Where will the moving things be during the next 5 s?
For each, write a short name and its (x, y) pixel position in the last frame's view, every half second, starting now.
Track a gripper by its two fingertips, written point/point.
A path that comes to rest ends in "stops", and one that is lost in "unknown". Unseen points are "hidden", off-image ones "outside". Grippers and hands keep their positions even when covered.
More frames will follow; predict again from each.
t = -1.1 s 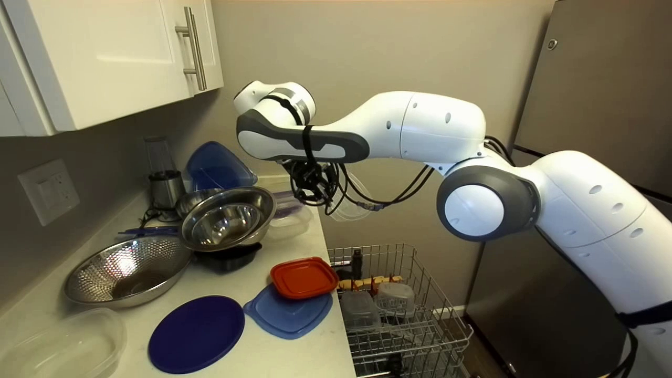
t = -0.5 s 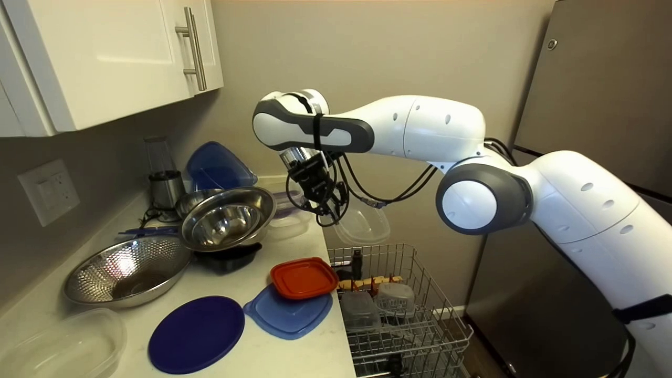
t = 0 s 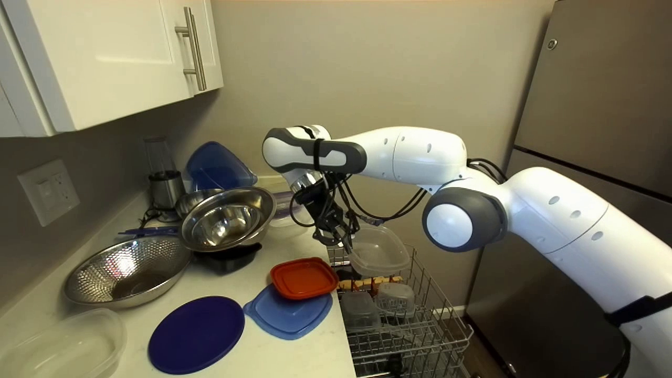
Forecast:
clear square plastic container: (377, 251) (375, 245) (372, 239) (368, 236) (353, 243) (337, 241) (313, 245) (293, 250) (285, 256) (285, 260) (289, 261)
red plastic lid: (304, 277) (304, 277) (304, 277) (304, 277) (304, 277) (304, 277) (303, 278) (298, 280) (293, 283) stops
gripper: (354, 251)/(352, 252) (356, 240)/(355, 241) (354, 233)/(352, 234) (343, 229)/(341, 229) (329, 234)/(328, 234) (317, 228)/(316, 228) (299, 226)/(298, 226) (280, 237)/(279, 237) (273, 241)/(271, 240) (276, 249)/(265, 244) (285, 251)/(263, 247)

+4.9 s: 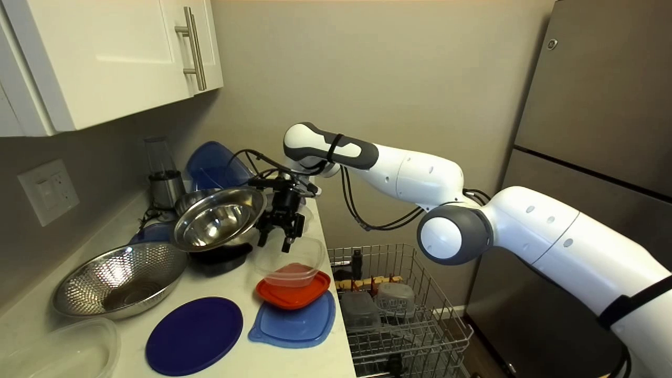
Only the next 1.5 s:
gripper: (285, 252)/(263, 247) (288, 246)/(263, 243) (296, 246)/(271, 247) (314, 239)/(286, 247)

